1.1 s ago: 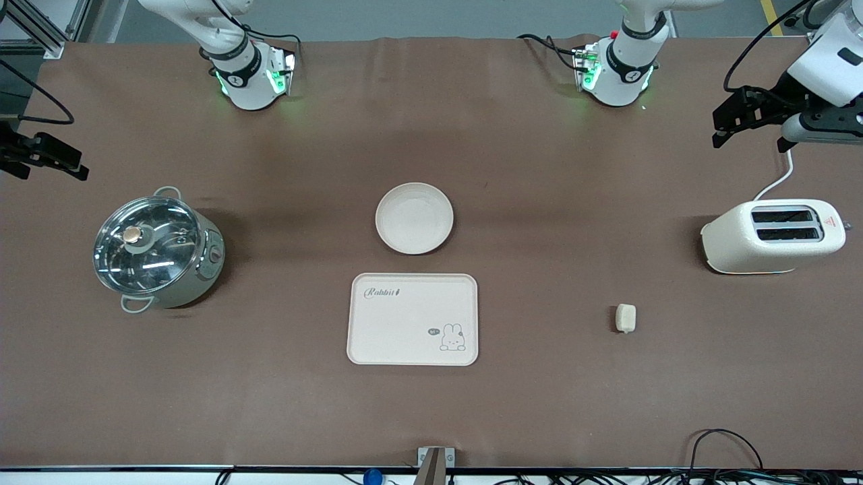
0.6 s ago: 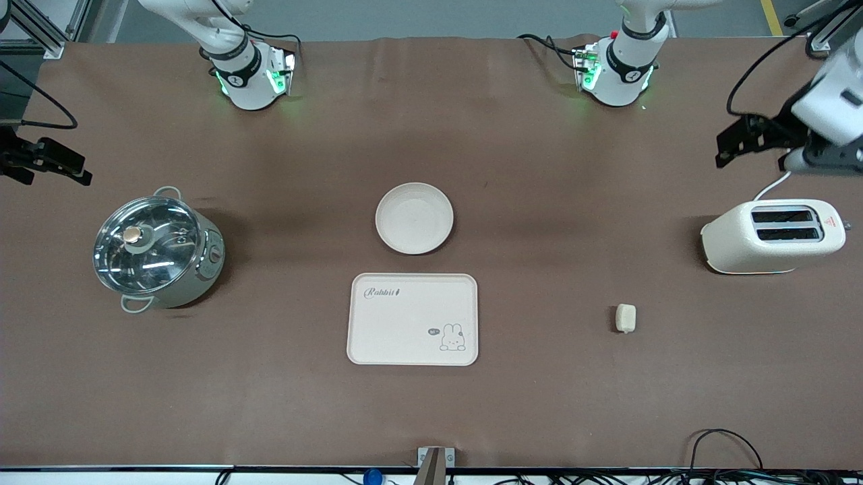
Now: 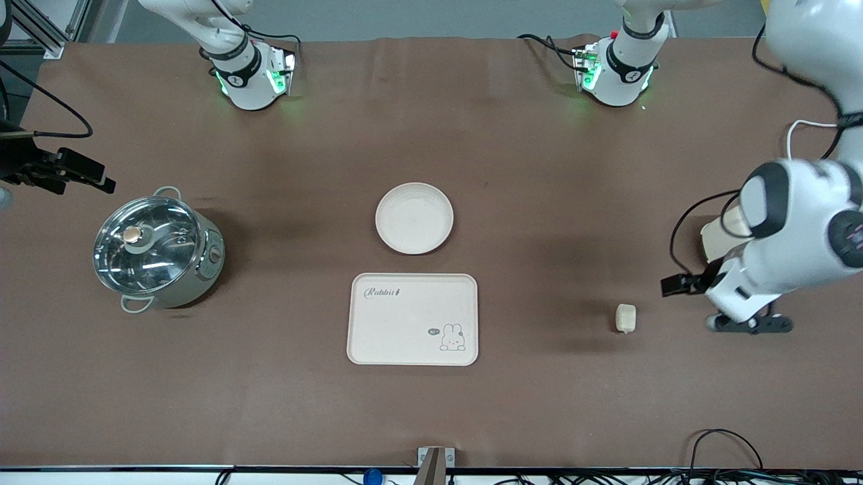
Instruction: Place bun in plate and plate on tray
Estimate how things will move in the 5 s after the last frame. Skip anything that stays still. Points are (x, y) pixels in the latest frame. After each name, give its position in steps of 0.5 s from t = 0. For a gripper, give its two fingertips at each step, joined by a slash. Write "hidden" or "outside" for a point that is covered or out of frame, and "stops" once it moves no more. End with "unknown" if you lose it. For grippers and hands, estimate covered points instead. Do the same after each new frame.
small white bun: (626, 318) (626, 318) (626, 319) (591, 313) (539, 292) hidden hidden hidden hidden (418, 223) (425, 232)
robot's left gripper: (664, 294)/(706, 294) (621, 321)/(657, 321) (614, 320)/(639, 320) (582, 315)/(595, 315) (546, 299)/(559, 297) (458, 252)/(472, 249) (423, 225)/(436, 221) (406, 223)/(430, 216) (418, 246)/(453, 235) (525, 267)/(572, 259) (652, 245)/(707, 244)
robot's right gripper: (66, 189)/(112, 188) (73, 192)/(118, 191) (81, 188)/(125, 189) (188, 227)/(221, 231) (297, 243)/(327, 245) (352, 232)/(384, 229) (358, 223)/(389, 219) (357, 222)/(387, 219) (364, 223)/(381, 221) (369, 227)/(377, 226) (376, 230)/(378, 230)

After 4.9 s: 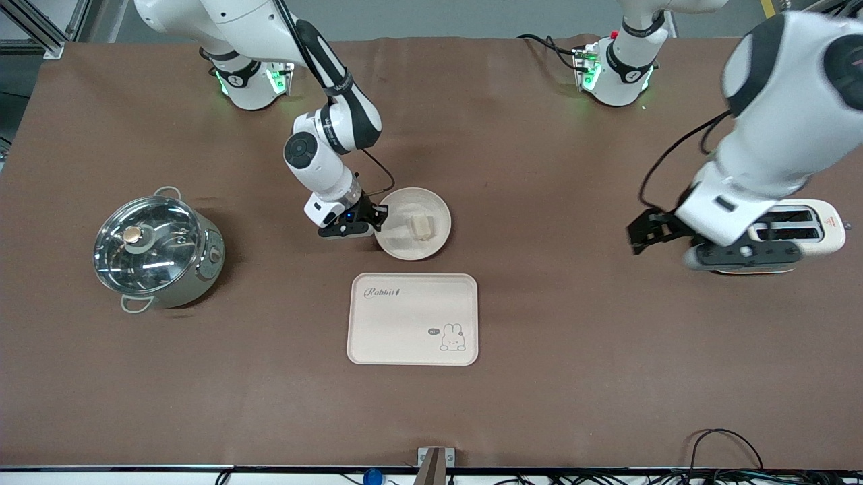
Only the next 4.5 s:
small white bun: (422, 228) (437, 254) (416, 310) (397, 349) (409, 343) (424, 325) stops
round cream plate: (413, 224) (429, 246) (411, 303) (393, 338) (404, 333) (419, 320) stops
robot's left gripper: (633, 251)/(686, 249) (714, 208)/(774, 211) (732, 178)/(794, 183) (739, 159)/(801, 163) (734, 158)/(795, 162) (736, 159)/(798, 163) (734, 161)/(796, 165) (730, 162)/(792, 166) stops
robot's right gripper: (375, 229)/(378, 229) (389, 244)/(391, 244) (366, 301)/(367, 301) (355, 330)/(357, 331) (371, 320)/(373, 321) (381, 311)/(383, 312) (367, 311)/(384, 315) (269, 284)/(306, 291) (76, 211)/(126, 219) outside/(27, 154)

